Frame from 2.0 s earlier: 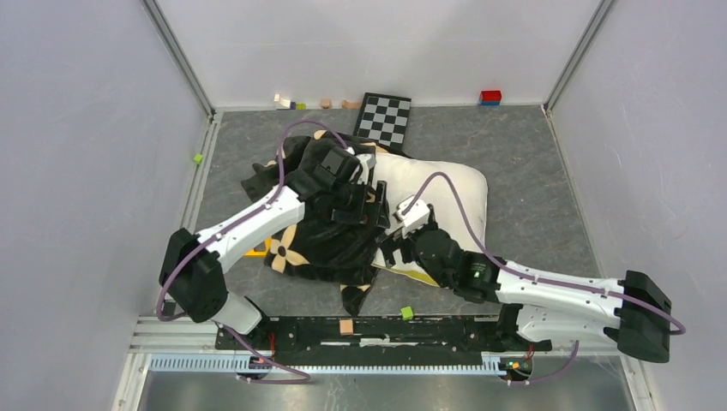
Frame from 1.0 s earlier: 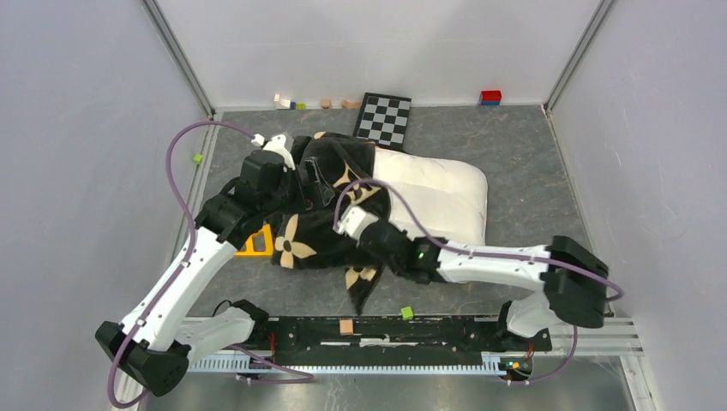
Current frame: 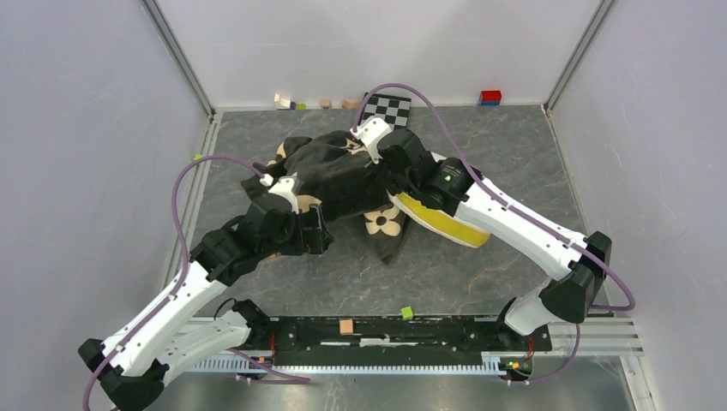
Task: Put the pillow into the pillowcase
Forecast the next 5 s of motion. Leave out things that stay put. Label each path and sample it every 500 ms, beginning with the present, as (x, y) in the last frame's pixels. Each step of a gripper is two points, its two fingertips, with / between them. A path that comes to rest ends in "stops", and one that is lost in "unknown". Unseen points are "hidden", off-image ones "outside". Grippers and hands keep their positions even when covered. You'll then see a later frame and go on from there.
white and yellow pillow: (429, 202) (429, 206) (425, 212) (425, 210) (433, 204) (436, 204) (444, 204) (448, 203) (448, 191) (447, 191) (446, 207)
black floral pillowcase: (335, 185) (338, 182) (344, 174) (350, 178) (340, 169) (340, 168) (348, 161) (365, 152) (372, 150) (367, 162) (360, 180)
robot's left gripper: (300, 238)/(331, 238) (291, 216)/(321, 208) (318, 158)/(326, 158) (350, 171)/(372, 179) (359, 201)/(384, 210) (346, 190)/(376, 195) (412, 206)/(413, 206) (442, 174)/(442, 174) (441, 153)/(441, 153) (430, 146)/(430, 146) (414, 166)/(414, 166)
robot's right gripper: (387, 172)/(387, 172) (386, 169)/(386, 169) (378, 162)/(378, 162) (382, 151)/(382, 151) (392, 141)/(392, 141) (395, 139)/(395, 139) (401, 137)/(401, 137) (403, 138)/(403, 138) (390, 126)/(390, 126) (361, 135)/(361, 135) (384, 133)/(402, 139)

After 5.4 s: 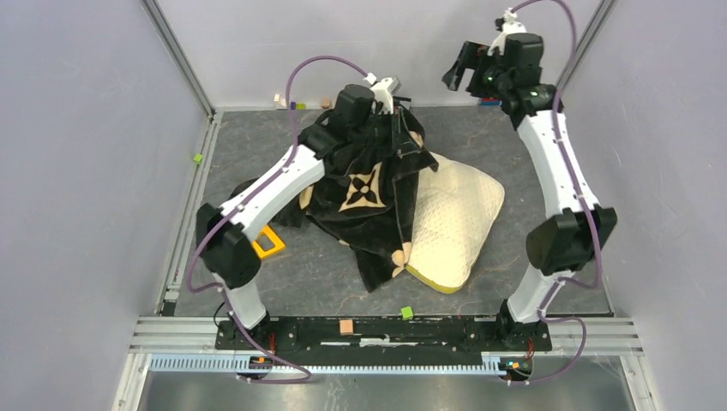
white and yellow pillow: (445, 220) (445, 220) (447, 220) (440, 210) (452, 146) (445, 111) (379, 131) (303, 163) (323, 163) (330, 171) (317, 179)
black floral pillowcase: (354, 195) (360, 191) (356, 187) (359, 174) (384, 189) (406, 201) (403, 204) (370, 210) (380, 210) (393, 209) (394, 209)
robot's left gripper: (416, 149)/(420, 149) (386, 189)/(413, 192) (398, 228)/(420, 234) (474, 184)/(474, 184) (488, 167)/(488, 167) (523, 121)/(523, 121) (386, 166)/(386, 166) (283, 186)/(283, 186) (353, 171)/(353, 171) (351, 186)/(351, 186) (327, 192)/(327, 192)
robot's right gripper: (443, 79)/(473, 84) (460, 193)/(491, 197) (451, 234)/(478, 241) (451, 215)/(451, 215) (455, 141)/(455, 141) (535, 30)/(535, 30) (368, 148)/(368, 148) (266, 184)/(266, 184) (276, 174)/(276, 174) (289, 174)/(289, 174) (257, 194)/(279, 170)

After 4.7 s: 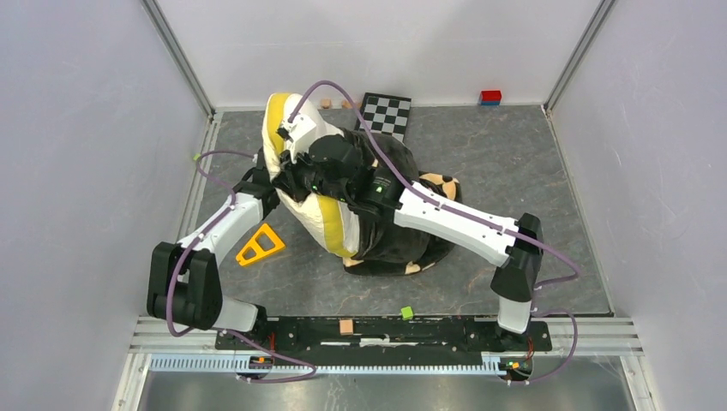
white and yellow pillow: (318, 178) (316, 179) (315, 177) (315, 177) (316, 177) (316, 177) (322, 168) (354, 112) (372, 99) (350, 107) (346, 111)
black floral pillowcase: (393, 209) (395, 209) (395, 209) (395, 209) (395, 209) (395, 209) (395, 208) (391, 204) (382, 196) stops
robot's left gripper: (323, 191)/(323, 191) (330, 191)/(330, 191) (330, 189)/(330, 189) (330, 188)/(330, 188) (331, 187)/(331, 187) (332, 186)/(332, 186) (334, 183)/(334, 183) (356, 135)/(356, 135) (353, 87)/(353, 87) (340, 122)/(340, 122) (342, 121)/(342, 121)
robot's right gripper: (273, 182)/(275, 180) (271, 182)/(294, 151) (335, 180)/(350, 170) (357, 216)/(373, 207) (359, 216)/(374, 208) (362, 223)/(370, 219) (360, 226)/(360, 226) (384, 158)/(384, 158) (405, 164)/(405, 164) (390, 167)/(409, 159) (398, 110)/(421, 110)

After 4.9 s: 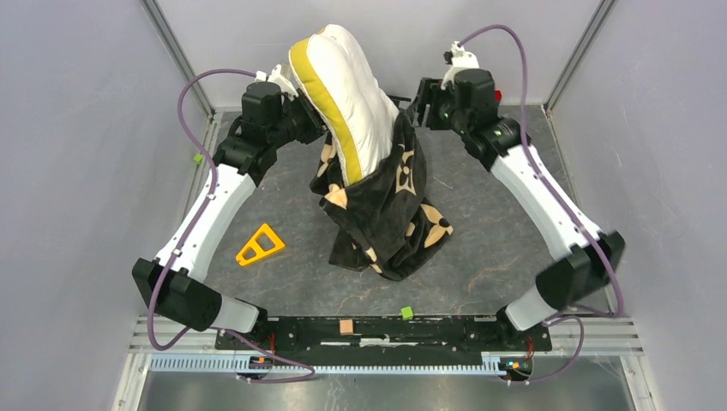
white and yellow pillow: (346, 111) (346, 111) (357, 103) (370, 80) (433, 90) (448, 106) (469, 118) (373, 181) stops
black floral pillowcase: (381, 200) (381, 200) (383, 194) (383, 171) (421, 156) (441, 154) (452, 167) (451, 203) stops
robot's left gripper: (342, 121)/(342, 121) (343, 121)/(343, 121) (345, 115)/(345, 115) (336, 40)/(336, 40) (367, 38)/(367, 38) (406, 74)/(406, 74) (407, 117)/(407, 117) (346, 179)/(346, 179) (350, 174)/(350, 174) stops
robot's right gripper: (407, 111)/(430, 111) (393, 119)/(408, 121) (401, 121)/(401, 121) (434, 62)/(434, 62) (457, 58)/(457, 58) (479, 45)/(479, 45) (485, 42)/(485, 42) (395, 128)/(412, 124) (401, 222)/(409, 218) (393, 221)/(406, 216) (376, 218)/(376, 218)

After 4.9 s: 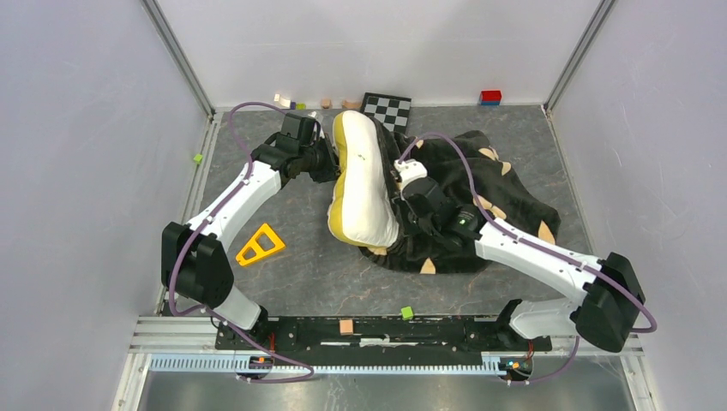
white and yellow pillow: (370, 183) (380, 168) (415, 79) (441, 96) (453, 104) (436, 148) (404, 209) (404, 209) (404, 209) (407, 212) (414, 218)
black floral pillowcase: (454, 205) (447, 208) (396, 145) (436, 159) (463, 164) (470, 186) (465, 216) (460, 218) stops
robot's left gripper: (349, 174)/(349, 174) (356, 157)/(356, 157) (405, 36)/(405, 36) (440, 23)/(440, 23) (473, 68)/(473, 68) (370, 117)/(370, 117) (345, 221)/(345, 220) (323, 187)/(347, 174) (341, 165)/(363, 151) (365, 161)/(366, 161) (393, 168)/(393, 168)
robot's right gripper: (397, 218)/(397, 218) (393, 169)/(393, 169) (460, 71)/(460, 71) (481, 48)/(481, 48) (484, 60)/(484, 60) (400, 129)/(400, 129) (376, 226)/(376, 226) (373, 158)/(391, 153) (372, 147)/(387, 141) (385, 152)/(385, 152) (365, 140)/(365, 140)

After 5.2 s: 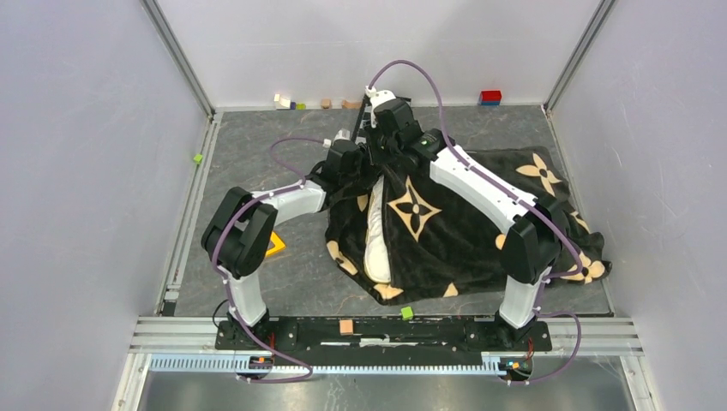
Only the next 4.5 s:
white and yellow pillow: (419, 221) (424, 228) (424, 228) (428, 217) (430, 218) (433, 217) (433, 218) (425, 213) (411, 227) (407, 229)
robot's left gripper: (389, 174)/(395, 167) (351, 198)/(370, 184) (332, 217)/(354, 204) (338, 224)/(358, 215) (363, 237)/(384, 230) (368, 231)/(368, 231) (351, 229)/(351, 229) (337, 239)/(337, 239) (328, 246)/(352, 237) (351, 237)/(354, 236)
robot's right gripper: (367, 153)/(372, 152) (367, 182)/(388, 171) (373, 249)/(398, 228) (397, 214)/(397, 214) (405, 218)/(405, 218) (413, 218)/(413, 218) (415, 221)/(415, 221) (406, 213)/(406, 213) (391, 230)/(392, 229) (382, 231)/(397, 223)

